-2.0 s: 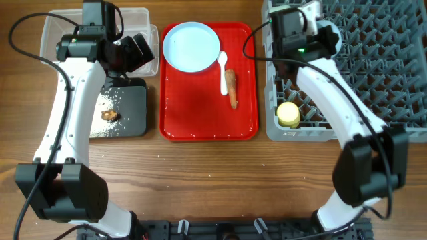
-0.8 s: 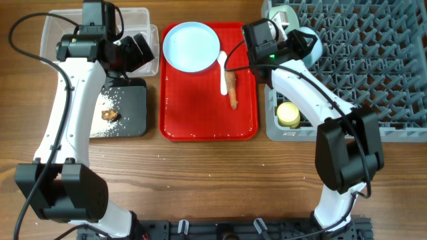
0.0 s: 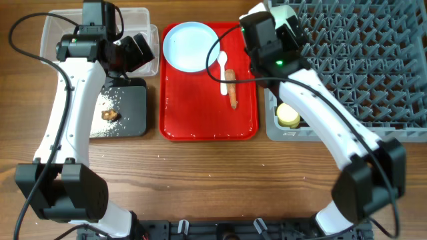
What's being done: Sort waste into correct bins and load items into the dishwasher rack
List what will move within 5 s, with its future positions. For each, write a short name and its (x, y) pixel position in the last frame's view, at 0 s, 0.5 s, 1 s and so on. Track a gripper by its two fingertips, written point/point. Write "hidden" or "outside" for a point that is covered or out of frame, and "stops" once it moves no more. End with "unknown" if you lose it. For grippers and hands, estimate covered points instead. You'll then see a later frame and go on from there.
light blue plate: (191, 47) (191, 47) (191, 47) (190, 50) (187, 60) (193, 67) (230, 55) (308, 16) (326, 20) (326, 34) (326, 39)
white plastic spoon: (223, 72) (223, 72) (223, 72) (223, 72) (223, 72) (230, 74) (235, 75) stops
robot's right gripper: (265, 43)/(295, 24) (213, 33)/(248, 27) (197, 49)/(221, 51) (200, 67)/(212, 71) (211, 68)/(212, 68) (224, 70)/(229, 71) (228, 68)/(228, 68) outside outside (330, 11)/outside (291, 17)/(330, 11)

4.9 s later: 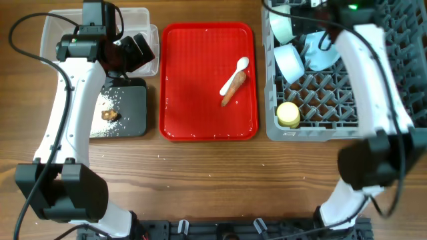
carrot: (234, 88) (234, 88) (234, 88) hidden hidden (233, 89) (194, 82) (119, 88) (103, 93) (106, 105) (106, 105)
robot's left gripper: (120, 72)/(149, 55) (124, 73)/(152, 56) (206, 83)/(236, 87) (228, 88)/(254, 97) (233, 90)/(246, 96) (235, 95)/(238, 96) (192, 82)/(195, 81) (123, 90)/(124, 87) (104, 98)/(105, 93) (102, 109)/(104, 96) (107, 76)/(118, 65)
robot's right gripper: (296, 18)/(334, 10) (297, 33)/(334, 34) (322, 36)/(361, 42) (322, 40)/(362, 47) (322, 41)/(362, 47) (322, 40)/(362, 46) (323, 37)/(362, 44) (323, 37)/(362, 44) (323, 37)/(362, 44) (323, 37)/(362, 43) (293, 20)/(329, 24)

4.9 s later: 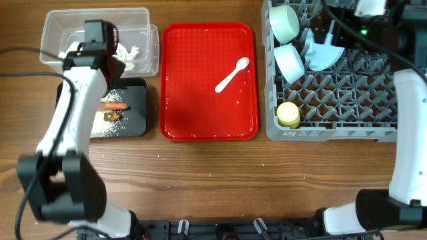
white plastic spoon: (233, 74) (233, 74) (233, 74) (233, 74) (236, 70) (242, 61) (242, 63) (238, 65) (237, 65) (237, 65) (237, 69)
robot's left gripper: (102, 83)/(110, 73) (122, 65)/(155, 52) (116, 66)/(149, 53) stops
robot's right gripper: (307, 23)/(344, 27) (238, 29)/(262, 37) (223, 62)/(239, 69) (233, 63)/(245, 69) (235, 64)/(246, 69) (240, 62)/(243, 62) (236, 66)/(249, 67) (232, 76)/(244, 75) (235, 73)/(243, 73) (225, 53)/(241, 49) (233, 49)/(240, 48)

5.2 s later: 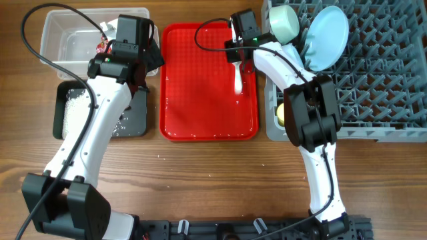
white plastic spoon: (238, 72) (239, 79) (240, 86) (241, 88) (241, 90) (242, 91) (242, 91) (238, 92) (235, 97) (237, 90) (279, 74)
robot's right gripper: (233, 51)/(237, 50) (232, 63)/(244, 61) (237, 74)/(248, 73) (237, 73)/(245, 73) (240, 78)/(244, 78) (240, 61)/(252, 61) (237, 73)/(249, 72) (233, 78)/(240, 76) (235, 81)/(235, 81) (243, 71)/(243, 71) (267, 47)/(267, 47)

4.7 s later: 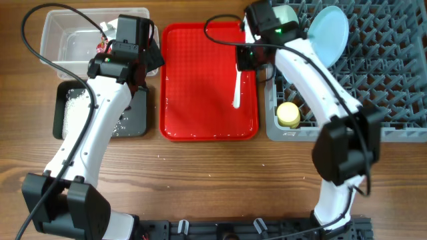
white plastic spoon: (238, 83) (306, 68) (325, 82) (319, 95) stops
robot's left gripper: (116, 66)/(149, 53) (116, 66)/(149, 53) (116, 66)/(149, 53) (116, 66)/(149, 53) (116, 66)/(149, 53) (116, 66)/(149, 53) (116, 66)/(149, 53) (116, 66)/(149, 53) (116, 66)/(149, 53) (105, 50)/(140, 35) (109, 110)/(142, 105)
robot's right gripper: (245, 60)/(246, 60) (327, 41)/(328, 41) (357, 66)/(358, 68) (340, 64)/(355, 75) (353, 94)/(396, 108) (317, 99)/(355, 97) (301, 123)/(334, 124) (305, 121)/(337, 121) stops

